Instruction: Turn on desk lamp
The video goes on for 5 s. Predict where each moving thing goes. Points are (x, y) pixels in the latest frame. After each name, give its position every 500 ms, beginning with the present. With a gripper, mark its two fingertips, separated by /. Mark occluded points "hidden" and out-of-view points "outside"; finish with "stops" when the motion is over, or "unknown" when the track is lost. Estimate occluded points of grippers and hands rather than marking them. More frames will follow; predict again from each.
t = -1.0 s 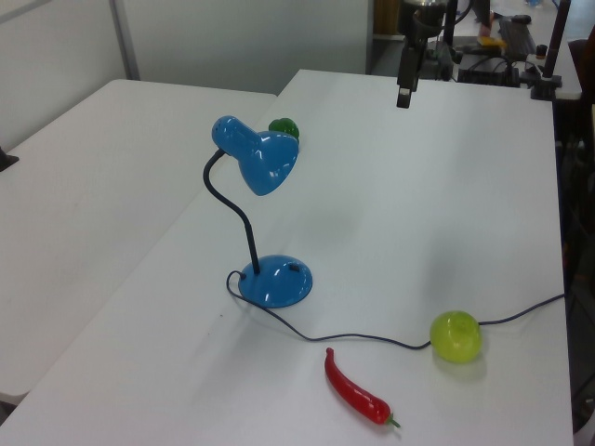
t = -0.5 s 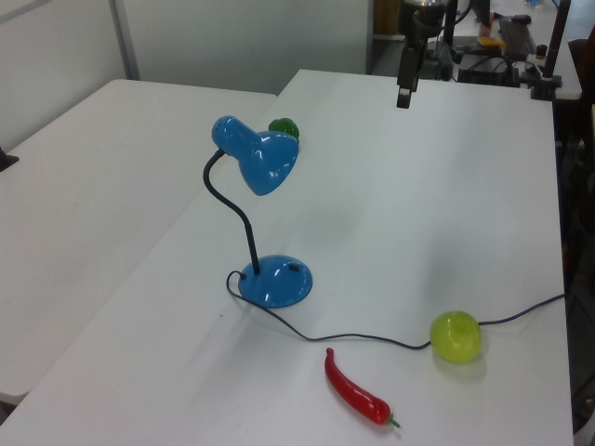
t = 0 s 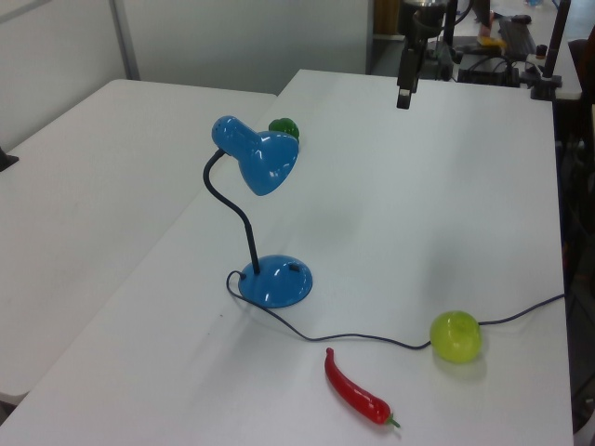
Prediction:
gripper: (411, 93)/(403, 107) (408, 101)/(404, 109) (406, 109)/(406, 110) (394, 130)/(394, 130) (374, 175)/(374, 175) (359, 200)/(359, 200) (339, 223)/(339, 223) (320, 240)/(320, 240) (304, 250)/(303, 250) (296, 258)/(296, 258) (292, 263)/(292, 263)

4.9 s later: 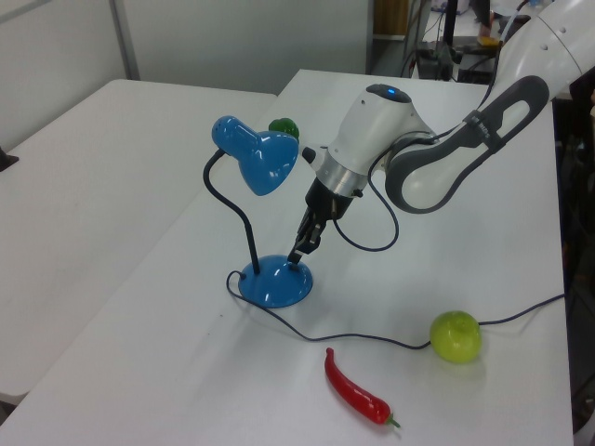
gripper: (292, 261)/(292, 261) (292, 265)/(292, 265) (292, 266)/(291, 266) (288, 265)/(288, 265) (288, 265)/(288, 265) (288, 265)/(288, 265) (286, 265)/(286, 266) (287, 265)/(287, 265) (316, 249)/(316, 249) (376, 213)/(377, 224) (413, 142)/(409, 165)

